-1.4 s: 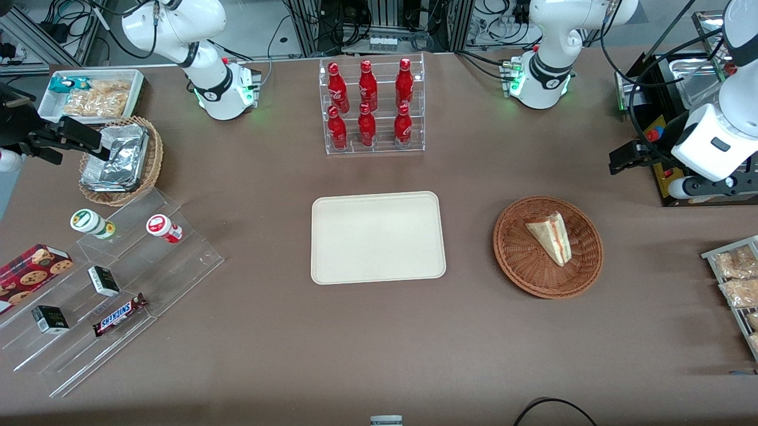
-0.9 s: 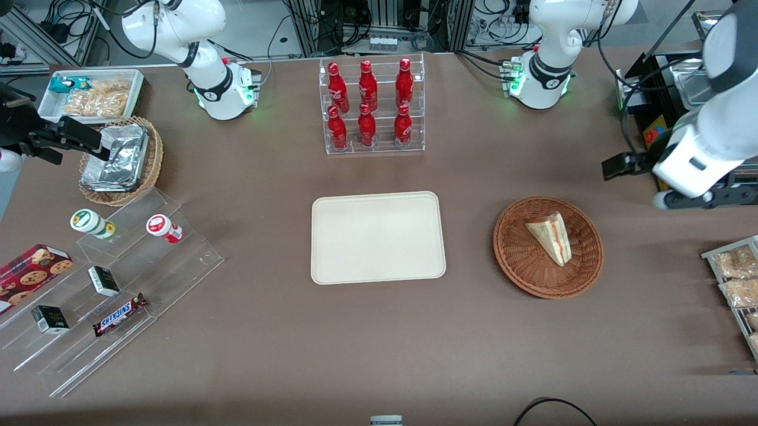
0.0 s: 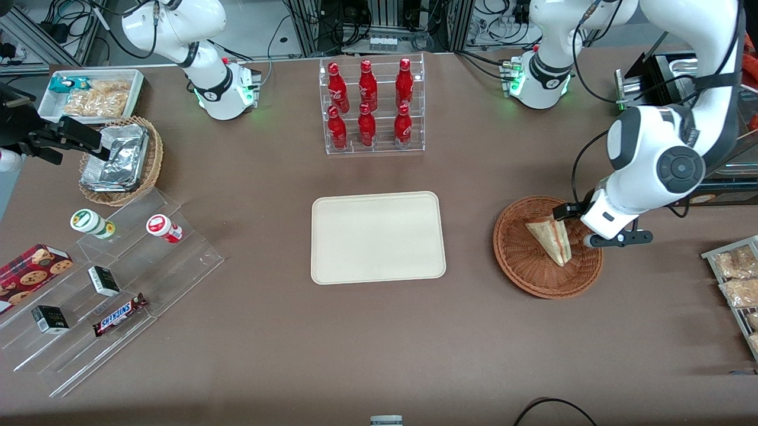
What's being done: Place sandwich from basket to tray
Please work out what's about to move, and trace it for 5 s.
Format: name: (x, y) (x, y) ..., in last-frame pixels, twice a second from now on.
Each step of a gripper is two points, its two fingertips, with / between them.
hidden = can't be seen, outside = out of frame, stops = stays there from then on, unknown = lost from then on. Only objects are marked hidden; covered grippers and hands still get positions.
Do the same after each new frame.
wrapped triangular sandwich: (551, 238) (551, 238) (551, 238) (550, 238) (545, 238) (521, 240) (461, 244) (408, 244) (380, 239) (374, 237) (374, 237)
gripper: (560, 217)/(595, 214) (551, 233)/(578, 216) (547, 234)/(570, 214) (540, 234)/(559, 216) (550, 229)/(558, 223) (526, 223)/(530, 221) (459, 222)/(464, 222) (405, 229)/(410, 229) (379, 224)/(384, 223) (372, 223)/(380, 221) (362, 222)/(393, 214)

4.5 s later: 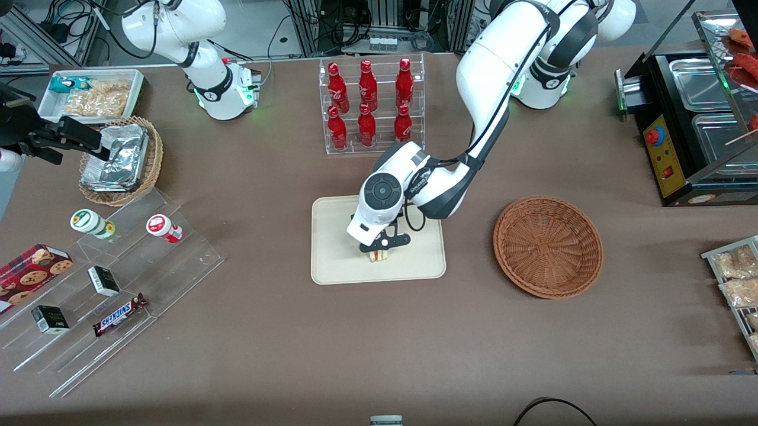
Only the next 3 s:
gripper: (372, 223)/(380, 221) (361, 222)/(391, 215) (425, 227)/(459, 213) (486, 229)/(522, 215) (563, 205)/(605, 195) (624, 162)/(673, 158) (641, 140)/(691, 137)

